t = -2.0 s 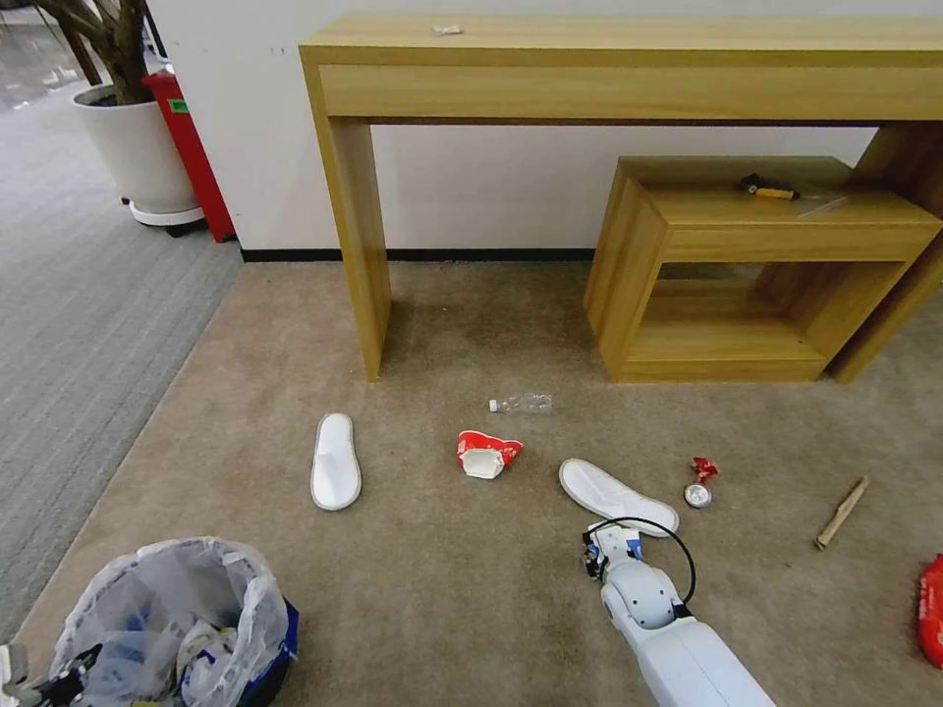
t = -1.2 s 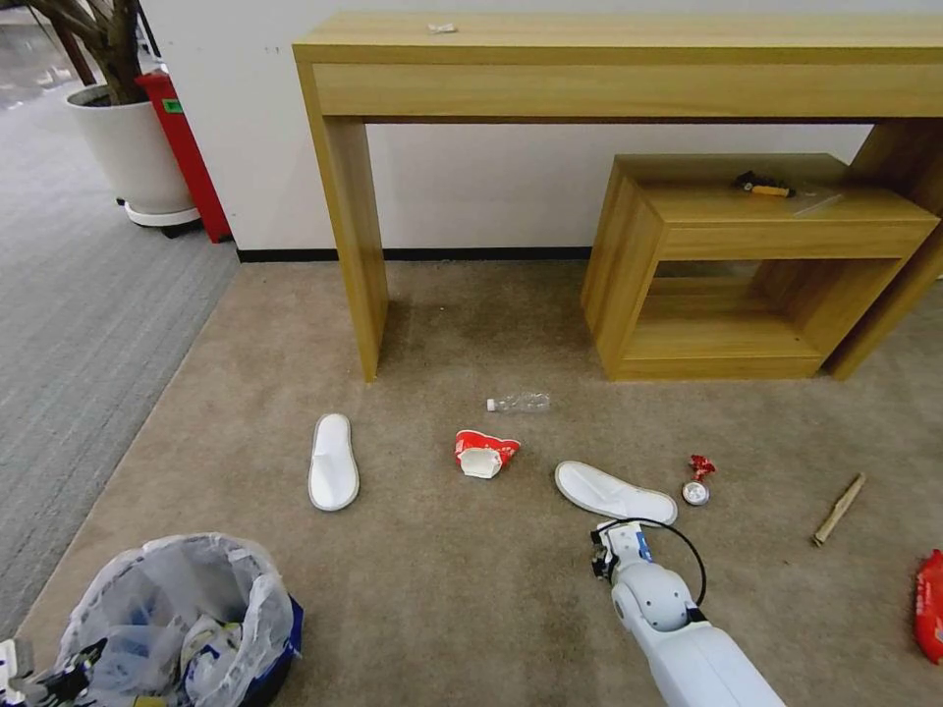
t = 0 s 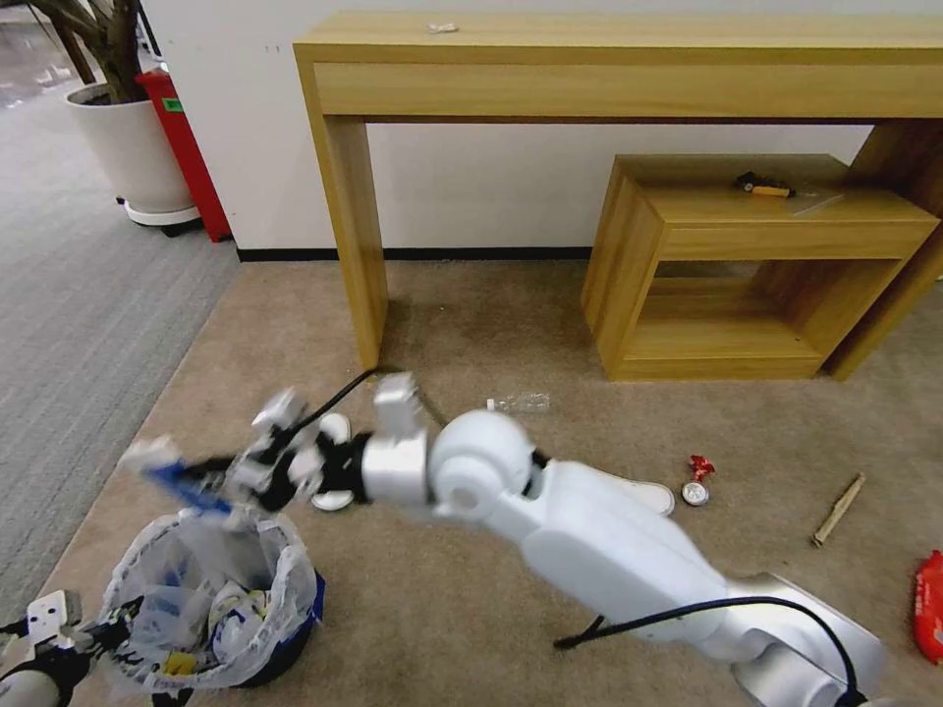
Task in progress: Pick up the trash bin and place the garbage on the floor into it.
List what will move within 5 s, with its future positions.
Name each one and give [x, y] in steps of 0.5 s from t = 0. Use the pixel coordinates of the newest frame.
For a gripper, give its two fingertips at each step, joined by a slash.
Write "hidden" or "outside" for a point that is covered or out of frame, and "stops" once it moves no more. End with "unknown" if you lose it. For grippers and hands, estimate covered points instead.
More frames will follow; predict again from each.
crushed blue and white paper cup: [178, 477] [186, 558] [208, 581] [217, 603] [225, 624] [227, 624] [229, 625] [233, 627] [234, 629] [236, 629] [233, 639]
white slipper: [333, 463] [333, 463] [333, 463] [333, 463] [333, 463] [355, 473] [377, 484] [396, 495] [415, 507] [432, 521] [441, 533]
white slipper: [611, 492] [611, 492] [611, 492] [611, 492] [611, 492] [640, 503] [668, 514] [695, 527] [721, 541] [746, 557] [763, 571]
crushed red and white paper cup: hidden [485, 454] [485, 454] [485, 454] [485, 454] hidden hidden [561, 486] [578, 493] [594, 508] [607, 523]
clear plastic bottle: [519, 402] [519, 402] [519, 402] [519, 402] [519, 402] [542, 411] [564, 420] [585, 429] [604, 437] [623, 449] [637, 460]
robot's right gripper: [183, 476]/[183, 477] [192, 549]/[192, 549] [228, 503]/[195, 543] [421, 388]/[370, 422] [480, 393]/[428, 418] [479, 399]/[427, 423] [477, 403]/[425, 428] [473, 411]/[422, 437] [474, 419]/[424, 444] [472, 429]/[423, 454] [467, 466]/[421, 494]

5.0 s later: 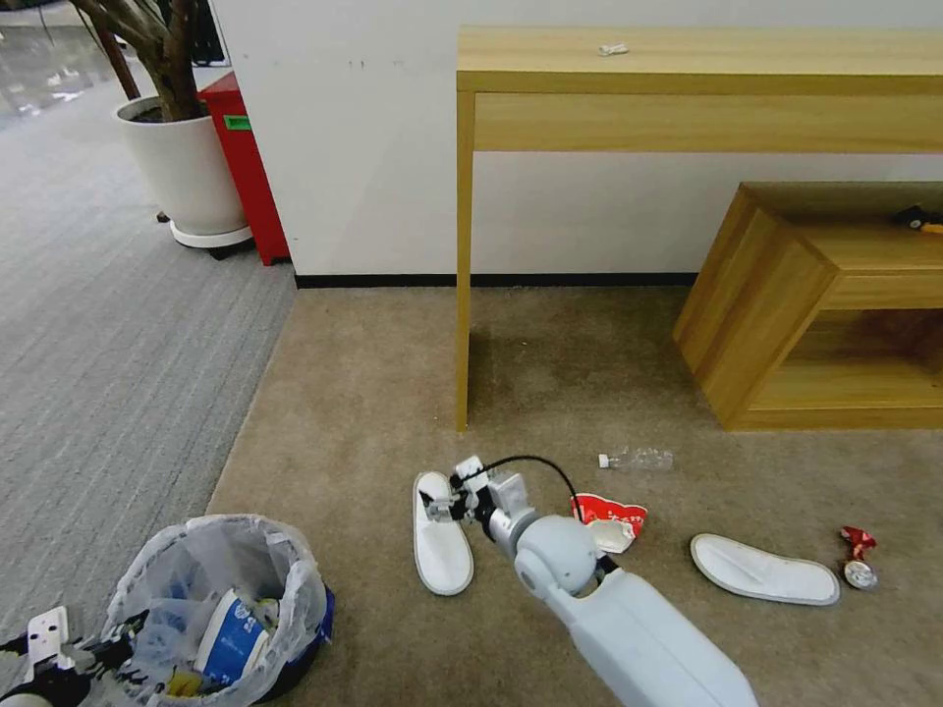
blue trash bin with plastic liner: [218, 614] [211, 616] [208, 589] [204, 576] [207, 574] [210, 571] [222, 555] [234, 539] [243, 528] stops
crushed blue and white paper cup: [233, 639] [225, 639] [224, 612] [221, 598] [222, 597] [224, 594] [233, 578] [242, 563] [248, 554] stops
white slipper: [441, 533] [441, 533] [441, 533] [440, 533] [439, 533] [427, 520] [358, 468] [289, 417] [247, 409] [246, 468] [244, 518]
robot's left gripper: [146, 615]/[146, 615] [140, 616]/[140, 616] [135, 578]/[136, 578] [130, 575]/[131, 575] [133, 574]/[133, 574] [135, 570]/[136, 570] [136, 563]/[136, 563] [167, 529]/[167, 529] [184, 511]/[184, 511] [195, 507]/[195, 507] [188, 511]/[188, 511]
robot's right gripper: [467, 466]/[421, 494] [465, 514]/[421, 540] [468, 527]/[424, 553] [460, 528]/[419, 555] [446, 526]/[420, 545] [445, 532]/[441, 534] [437, 513]/[437, 513] [349, 379]/[349, 380] [221, 443]/[220, 443] [222, 467]/[207, 492] [282, 396]/[238, 447]

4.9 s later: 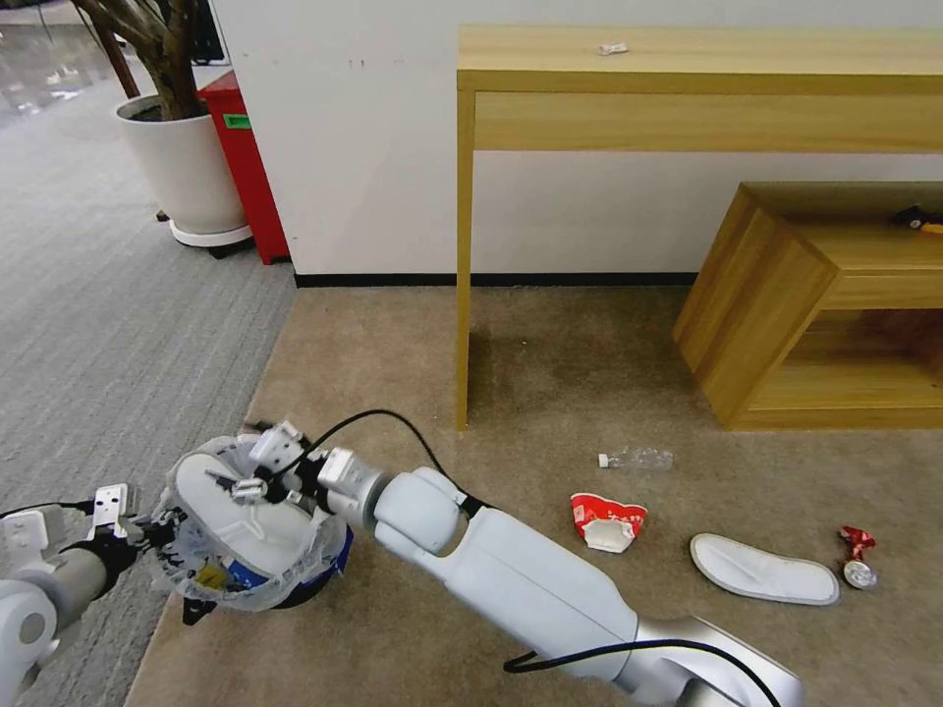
blue trash bin with plastic liner: [250, 524] [250, 535] [256, 542] [261, 551] [260, 552] [259, 552] [260, 553] [261, 554] [262, 555] [267, 541] [278, 530]
crushed blue and white paper cup: [250, 552] [252, 566] [257, 573] [261, 582] [260, 583] [259, 583] [259, 584] [260, 585] [261, 586] [265, 571] [276, 561]
white slipper: [245, 516] [242, 527] [248, 532] [253, 541] [253, 541] [252, 542] [252, 542] [253, 544] [255, 545] [262, 530] [271, 521]
crushed red and white paper cup: [607, 523] [607, 523] [607, 523] [607, 523] [607, 523] [606, 522] [587, 506] [523, 453] [459, 400] [298, 430] [265, 474]
robot's left gripper: [191, 508]/[191, 508] [185, 522]/[186, 522] [195, 526]/[195, 526] [199, 534]/[199, 534] [198, 536]/[198, 536] [198, 537]/[198, 537] [197, 537]/[197, 537] [193, 538]/[194, 538] [199, 538]/[200, 538] [213, 517]/[213, 517] [223, 509]/[223, 509]
robot's right gripper: [255, 418]/[215, 469] [440, 377]/[395, 412] [569, 439]/[535, 472] [604, 488]/[572, 520] [615, 496]/[585, 530] [616, 511]/[593, 539] [594, 515]/[586, 525] [579, 495]/[579, 495] [464, 399]/[464, 399] [281, 448]/[281, 448] [263, 483]/[260, 490]

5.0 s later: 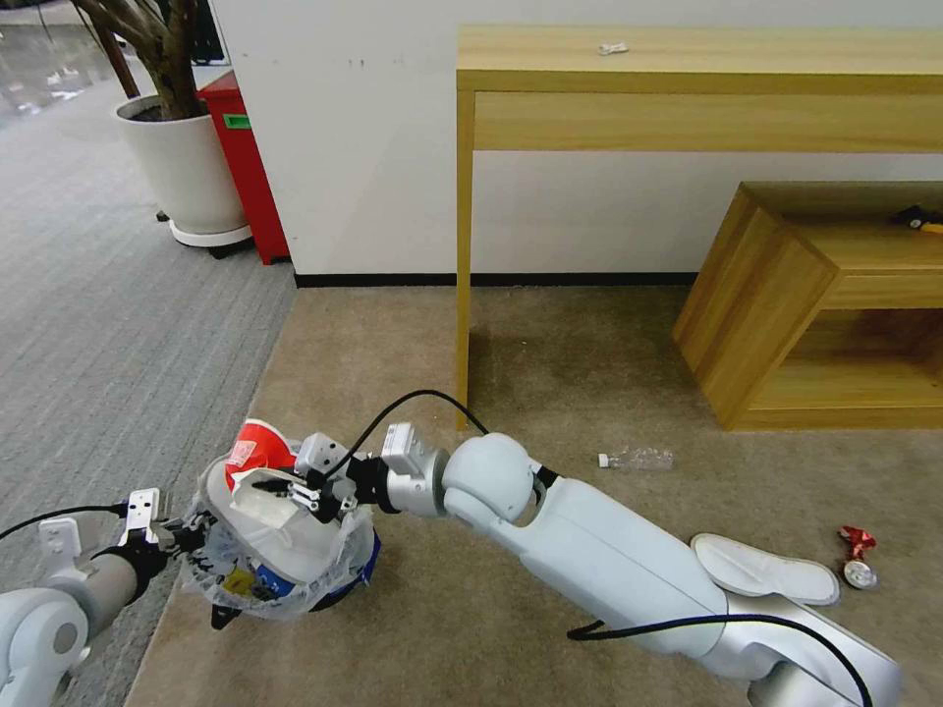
blue trash bin with plastic liner: [278, 530] [283, 527] [280, 540] [280, 548] [286, 555] [286, 560] [288, 563] stops
white slipper: [271, 521] [276, 517] [272, 525] [272, 531] [276, 537] [276, 542] [278, 545] stops
white slipper: [763, 571] [763, 571] [763, 571] [739, 572] [675, 573] [598, 571] [598, 571] [597, 571] [597, 571] [597, 568] [590, 546]
crushed red and white paper cup: [265, 474] [281, 551] [277, 564] [276, 572] [282, 581] [283, 588] [285, 590] stops
clear plastic bottle: [637, 460] [637, 460] [637, 460] [616, 460] [561, 461] [495, 460] stops
robot's left gripper: [223, 509]/[223, 509] [228, 508]/[228, 507] [221, 521]/[221, 521] [219, 527]/[219, 527] [224, 531]/[224, 531] [226, 538]/[226, 538] [228, 538]/[228, 538] stops
robot's right gripper: [263, 483]/[260, 490] [293, 442]/[264, 486] [446, 392]/[398, 428] [566, 417]/[517, 443] [601, 425]/[550, 450] [616, 470]/[571, 500] [604, 535]/[577, 579] [597, 557]/[577, 587] [588, 557]/[571, 585] [586, 562]/[577, 576] [577, 547]/[577, 547]

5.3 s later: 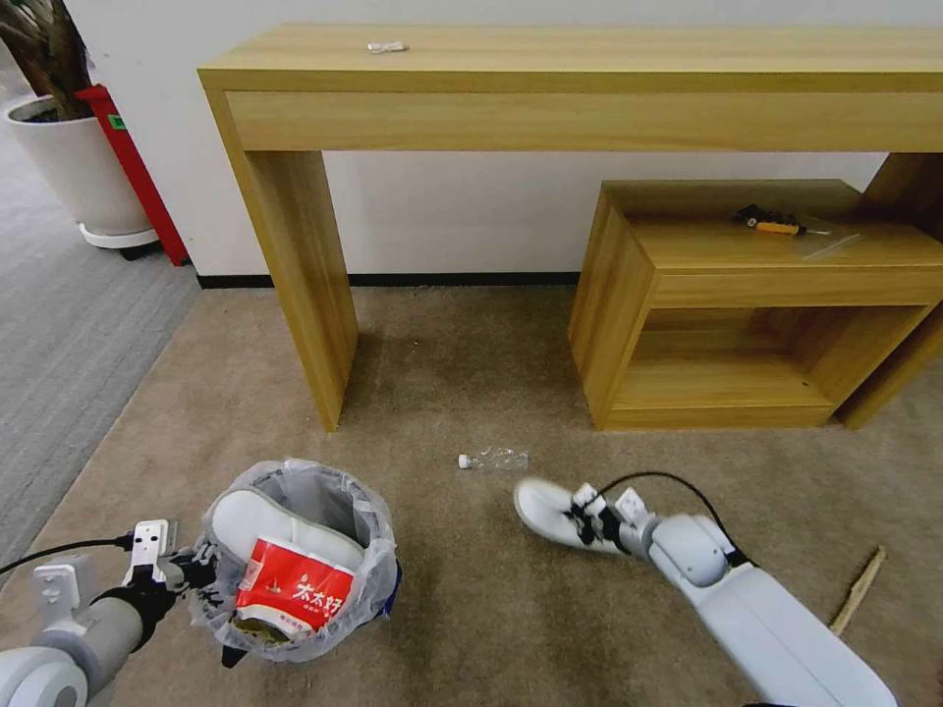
blue trash bin with plastic liner: [295, 561] [315, 539] [329, 527] [334, 523] [324, 528] [314, 532] [307, 537] [309, 539] [313, 538] [317, 536] [319, 534]
white slipper: [287, 541] [308, 521] [326, 508] [327, 502] [318, 508] [309, 513] [302, 517] [304, 519] [308, 519] stops
white slipper: [581, 517] [446, 387] [305, 383] [292, 463] [291, 482] [290, 501] [289, 518] [291, 520] [295, 519] [300, 518] [303, 517]
crushed red and white paper cup: [293, 589] [312, 566] [324, 548] [332, 548] [322, 553] [313, 558] [305, 563] [307, 566] [312, 566] [316, 564] [319, 562]
clear plastic bottle: [494, 460] [494, 460] hidden [494, 460] [494, 460] [494, 460] [494, 463] [496, 481] [498, 504] stops
robot's left gripper: [235, 533]/[235, 533] [259, 512]/[259, 512] [282, 494]/[283, 494] [288, 494]/[289, 494] [271, 492]/[271, 492] [259, 501]/[259, 501] [251, 511]/[252, 511] [255, 512]/[255, 512] [259, 512]/[259, 512] stops
robot's right gripper: [562, 509]/[562, 509] [437, 381]/[437, 381] [298, 383]/[298, 383] [289, 456]/[286, 458] [330, 442]/[299, 466] [474, 398]/[425, 422] [607, 427]/[555, 445] [621, 431]/[568, 450] [586, 449]/[546, 482] [550, 479]/[530, 522] [514, 483]/[505, 529]

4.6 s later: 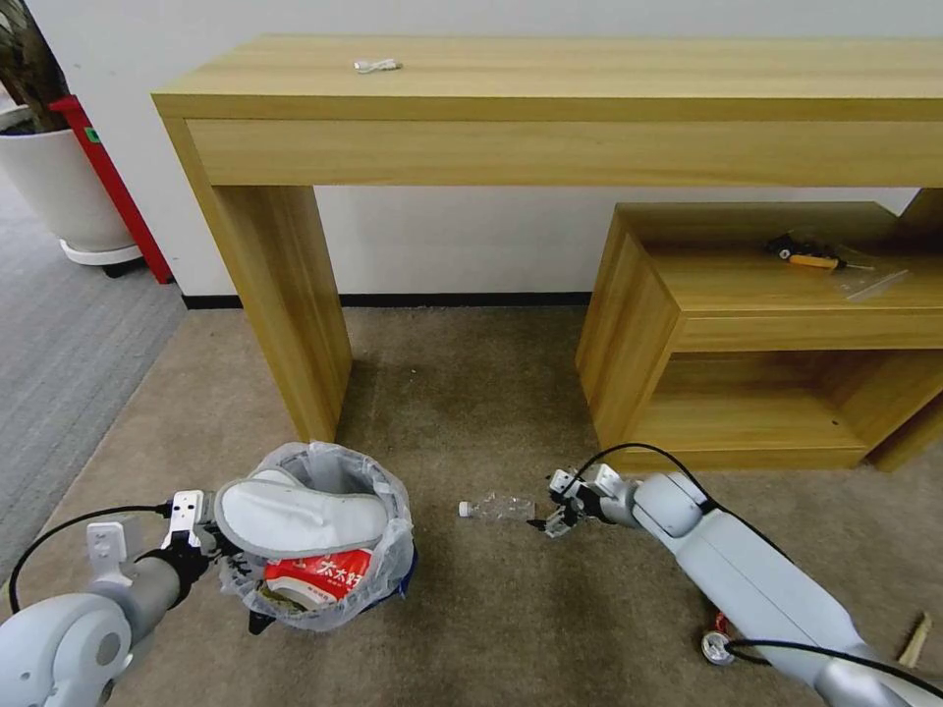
blue trash bin with plastic liner: [318, 536] [320, 533] [323, 533] [323, 533] [323, 533] [327, 532] [343, 533] [361, 531] [356, 527] [346, 526] [342, 526]
white slipper: [312, 517] [315, 516] [317, 516] [317, 515] [317, 513] [321, 513] [340, 513] [358, 511] [352, 507] [341, 506] [337, 505]
white slipper: [301, 518] [304, 517] [306, 517] [306, 516] [307, 515] [311, 514] [329, 513] [349, 511] [344, 506] [332, 508] [327, 516]
crushed red and white paper cup: [317, 564] [320, 561] [323, 561] [323, 561] [323, 561] [327, 560] [342, 561] [358, 559] [354, 553] [343, 553] [340, 554]
clear plastic bottle: [498, 510] [498, 510] [498, 510] [495, 510] [491, 506] [484, 464] [434, 403] [360, 408] [347, 447] [337, 483] [348, 566]
robot's left gripper: [262, 510]/[262, 510] [264, 508]/[265, 508] [267, 508]/[267, 508] [267, 506]/[268, 506] [267, 505]/[267, 505] [269, 506]/[269, 506] [284, 504]/[284, 504] [315, 502]/[315, 502] [308, 497]/[309, 497] [295, 494]/[295, 494] [292, 495]/[292, 495]
robot's right gripper: [545, 479]/[528, 523] [513, 485]/[506, 531] [510, 487]/[502, 532] [508, 496]/[500, 529] [502, 508]/[499, 519] [490, 465]/[488, 469] [482, 404]/[480, 408] [355, 422]/[352, 427] [355, 467]/[351, 474] [364, 454]/[340, 494] [377, 443]/[340, 501]

